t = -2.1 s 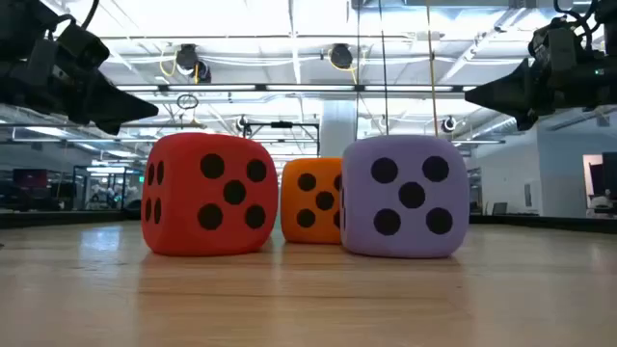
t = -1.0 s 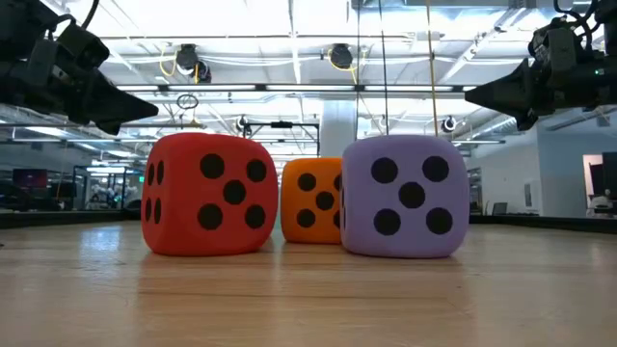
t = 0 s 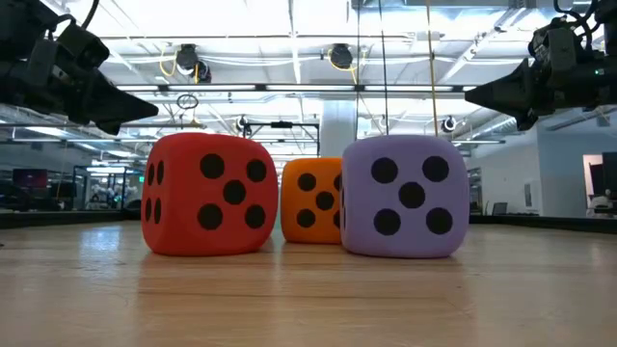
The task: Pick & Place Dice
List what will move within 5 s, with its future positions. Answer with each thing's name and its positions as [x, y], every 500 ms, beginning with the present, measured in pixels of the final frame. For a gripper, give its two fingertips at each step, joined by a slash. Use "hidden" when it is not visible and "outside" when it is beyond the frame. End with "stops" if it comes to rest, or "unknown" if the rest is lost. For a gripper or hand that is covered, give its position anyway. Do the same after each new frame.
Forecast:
robot's left gripper: [158, 113]/[157, 112] [158, 113]/[157, 112] [158, 113]/[157, 112] [158, 113]/[157, 112] [158, 113]/[157, 112] [158, 113]/[157, 112] [158, 113]/[157, 112] [162, 88]/[161, 88] [166, 95]/[166, 94] [166, 82]/[166, 81] [166, 84]/[166, 83]
robot's right gripper: [471, 127]/[471, 127] [471, 127]/[471, 127] [471, 127]/[471, 127] [471, 127]/[471, 127] [471, 127]/[471, 127] [471, 127]/[471, 127] [471, 127]/[471, 127] [471, 125]/[471, 125] [471, 87]/[471, 87] [434, 66]/[434, 70] [406, 61]/[401, 93]

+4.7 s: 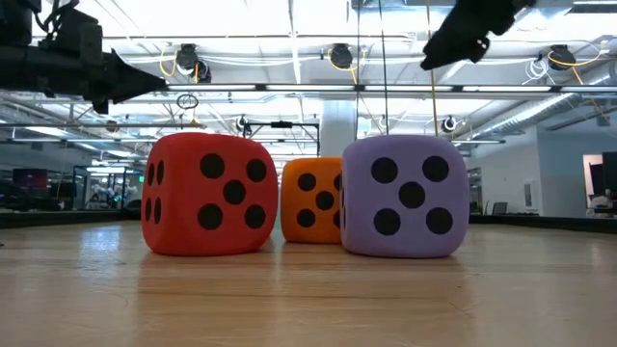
robot's left gripper: [166, 84]/[166, 83] [166, 85]/[166, 84] [166, 89]/[166, 88] [166, 91]/[166, 90] [166, 95]/[166, 95] stops
robot's right gripper: [424, 66]/[421, 80] [408, 47]/[392, 96] [408, 91]/[388, 132] [402, 166]/[383, 182] [404, 183]/[384, 186] [402, 118]/[388, 141] [414, 135]/[394, 150] [410, 163]/[390, 170] [402, 191]/[386, 190] [409, 143]/[382, 151] [412, 159]/[384, 167]

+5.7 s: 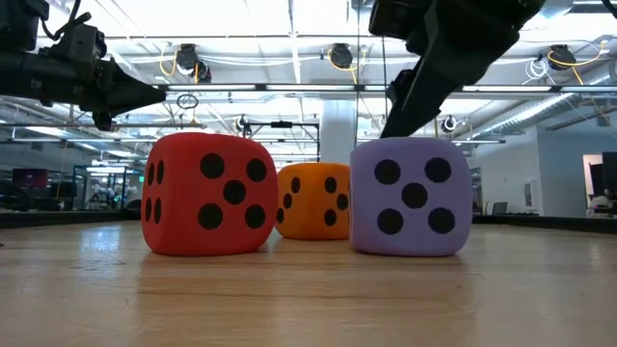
large purple foam die: [411, 196] [404, 191] [398, 187] [397, 181] [416, 173] [431, 178] [446, 191] [457, 192] [462, 192] [462, 192] [453, 193]
robot's right gripper: [400, 134]/[379, 160] [417, 136]/[398, 169] [415, 179]/[395, 192] [443, 241]/[406, 226] [469, 192]/[398, 185] [461, 200]/[405, 161] [611, 282]/[472, 255] [553, 246]/[447, 228] [531, 74]/[423, 91] [526, 83]/[399, 106] [498, 211]/[383, 203]

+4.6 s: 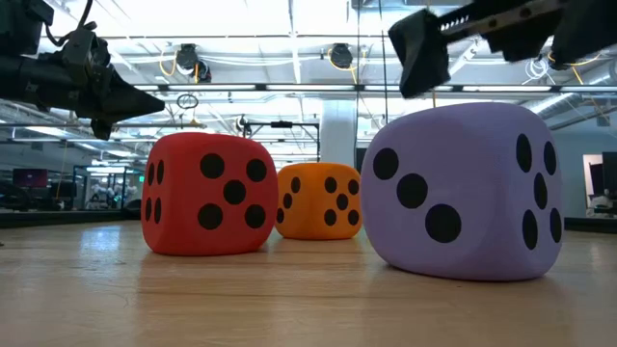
large purple foam die: [462, 192] [451, 193] [410, 152] [358, 69] [353, 96] [361, 147] [360, 173] hidden hidden hidden hidden
robot's left gripper: [165, 107]/[165, 106] [165, 109]/[165, 108] [165, 108]/[165, 108] [165, 108]/[165, 107] [164, 111]/[164, 111] [166, 91]/[166, 91] [166, 91]/[166, 91] [167, 89]/[167, 88] [167, 88]/[167, 88] [166, 88]/[165, 87] [176, 66]/[176, 65]
robot's right gripper: [524, 98]/[398, 116] [493, 240]/[383, 226] [439, 207]/[353, 203] [335, 42]/[331, 54] [348, 104]/[349, 105] [353, 157]/[355, 153] [350, 187]/[351, 180] [347, 178]/[347, 172] [357, 103]/[358, 109] [405, 65]/[405, 66] [419, 95]/[419, 95]

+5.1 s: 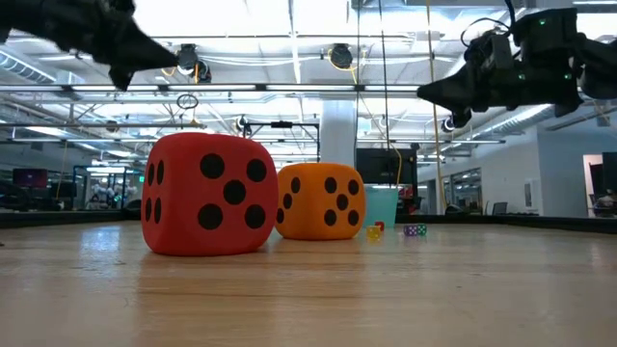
robot's left gripper: [183, 62]/[183, 61] [208, 50]/[208, 50] [225, 116]/[227, 113] [248, 129]/[255, 111] [246, 155]/[247, 144] [234, 174]/[237, 167] [232, 192]/[235, 185] [230, 209]/[231, 197] [249, 181]/[250, 166] [244, 168]/[238, 158] [241, 168]/[235, 160]
robot's right gripper: [421, 95]/[421, 95] [448, 84]/[448, 84] [450, 96]/[450, 96] stops

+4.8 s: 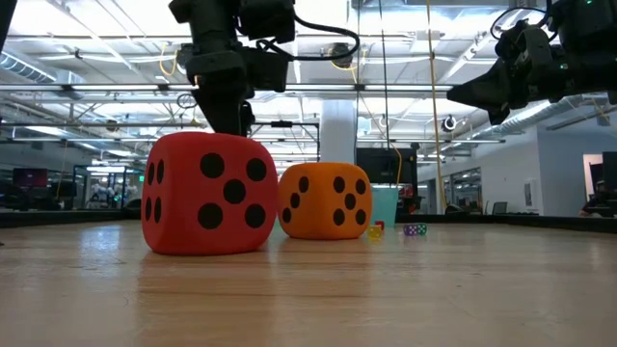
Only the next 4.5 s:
large purple foam die: hidden hidden hidden hidden hidden hidden hidden [308, 98] [300, 123] [292, 148]
robot's left gripper: [243, 167]/[236, 161] [236, 170]/[229, 163] [238, 190]/[227, 187] [237, 216]/[226, 215] [243, 224]/[234, 225] [250, 188]/[243, 187] [280, 106]/[282, 98] [308, 108]/[310, 96] [295, 152]/[299, 149] [287, 157]/[290, 158]
robot's right gripper: [451, 101]/[451, 101] [451, 101]/[451, 101] [451, 101]/[451, 101] [451, 101]/[451, 101] [451, 101]/[451, 101] [452, 101]/[452, 101] [450, 107]/[450, 108] [437, 130]/[437, 130] [390, 122]/[390, 122] [321, 122]/[321, 122]

